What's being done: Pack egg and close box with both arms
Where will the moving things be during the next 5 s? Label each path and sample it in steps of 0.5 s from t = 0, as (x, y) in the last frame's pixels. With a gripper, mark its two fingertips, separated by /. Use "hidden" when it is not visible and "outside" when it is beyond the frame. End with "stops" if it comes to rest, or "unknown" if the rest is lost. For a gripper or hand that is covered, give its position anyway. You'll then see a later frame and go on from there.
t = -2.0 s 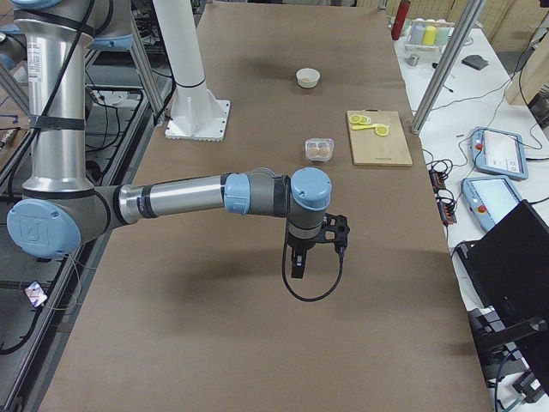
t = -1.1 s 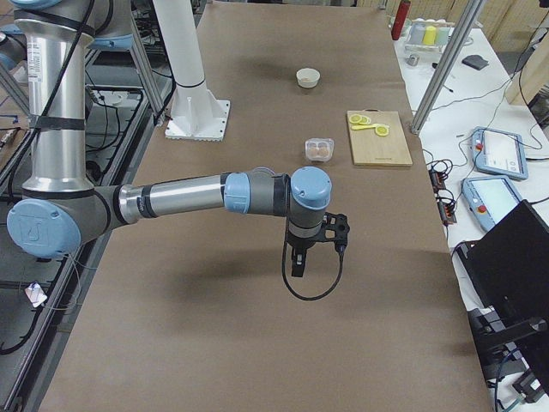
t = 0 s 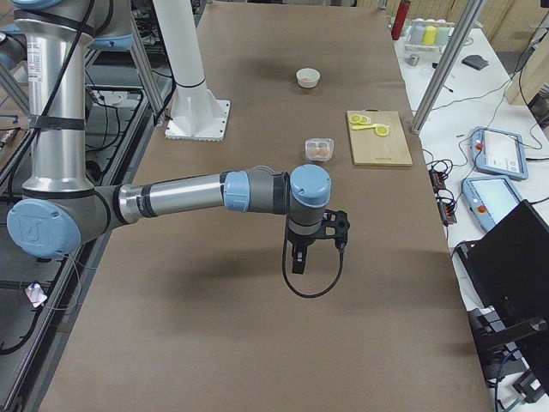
robot's left gripper: outside outside/(321, 1) (320, 9)/(320, 16) (317, 29)/(318, 36) (313, 45)/(314, 53) (313, 50)/(314, 59) (313, 50)/(313, 60) (314, 56)/(313, 65) (313, 64)/(311, 72) (312, 69)/(310, 76) (310, 73)/(308, 80)

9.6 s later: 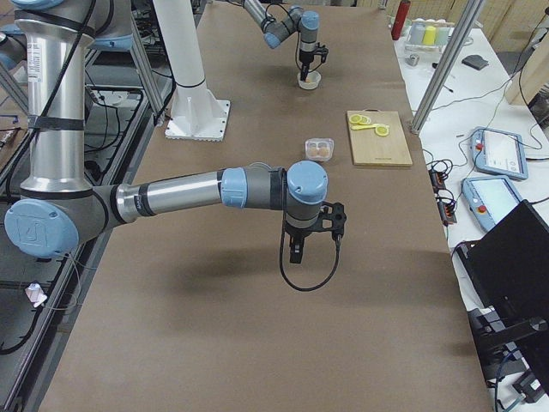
brown egg: (308, 81) (307, 81) (306, 81) (306, 79) (307, 75) (309, 74) (311, 76) (312, 80) (313, 96) (316, 107) (319, 116)
robot's left gripper: (305, 82)/(303, 88) (305, 83)/(303, 89) (305, 84)/(303, 89) (307, 81)/(305, 86) (310, 74)/(309, 78) (314, 70)/(314, 74) (315, 74)/(317, 78) (314, 83)/(316, 87) (315, 99)/(317, 103) (320, 113)/(323, 116) (323, 122)/(326, 124)

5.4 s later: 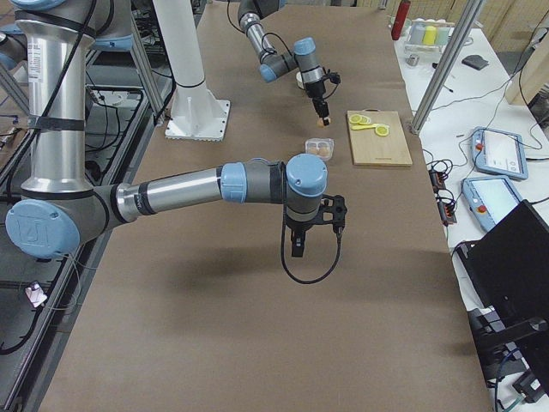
brown egg: (322, 122) (320, 127) (319, 131) (318, 132) (317, 134) (316, 135) (316, 136) (315, 137) (314, 139) (314, 141) (313, 143)
robot's left gripper: (324, 126)/(327, 128) (323, 129)/(326, 131) (322, 134)/(325, 136) (322, 135)/(324, 137) (320, 136)/(323, 138) (319, 137)/(322, 139) (318, 138)/(320, 140) (317, 139)/(320, 141) (318, 139)/(320, 141) (317, 136)/(321, 140) (320, 131)/(324, 134)

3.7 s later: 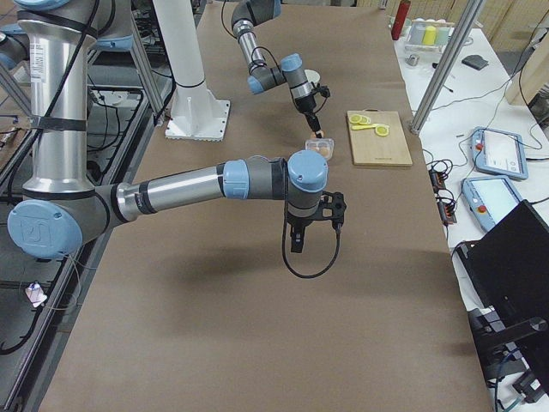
robot's left gripper: (318, 139)/(320, 141) (318, 138)/(320, 141) (317, 135)/(321, 139) (321, 126)/(325, 130) (320, 95)/(322, 101) (320, 64)/(322, 70) (322, 52)/(324, 57) (323, 49)/(325, 55) (324, 48)/(327, 54) (326, 46)/(329, 51) (327, 45)/(330, 50)
robot's right gripper: (297, 218)/(296, 247) (297, 218)/(295, 247) (297, 219)/(295, 248) (298, 217)/(297, 246) (309, 196)/(308, 224) (322, 181)/(322, 200) (326, 181)/(326, 181) (327, 169)/(327, 169) (321, 162)/(321, 162) (318, 151)/(318, 151) (317, 138)/(317, 138)

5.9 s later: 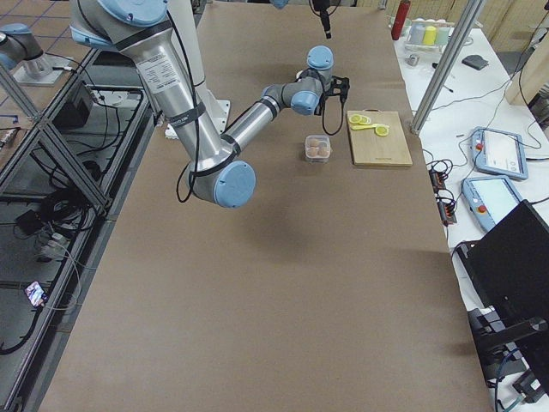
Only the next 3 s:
robot's left gripper: (327, 32)/(328, 39) (326, 21)/(326, 29) (327, 0)/(324, 9) outside outside stops
robot's right gripper: (325, 112)/(324, 116) (343, 143)/(346, 161) (331, 212)/(340, 236) (305, 253)/(311, 283) (299, 260)/(303, 291) stops

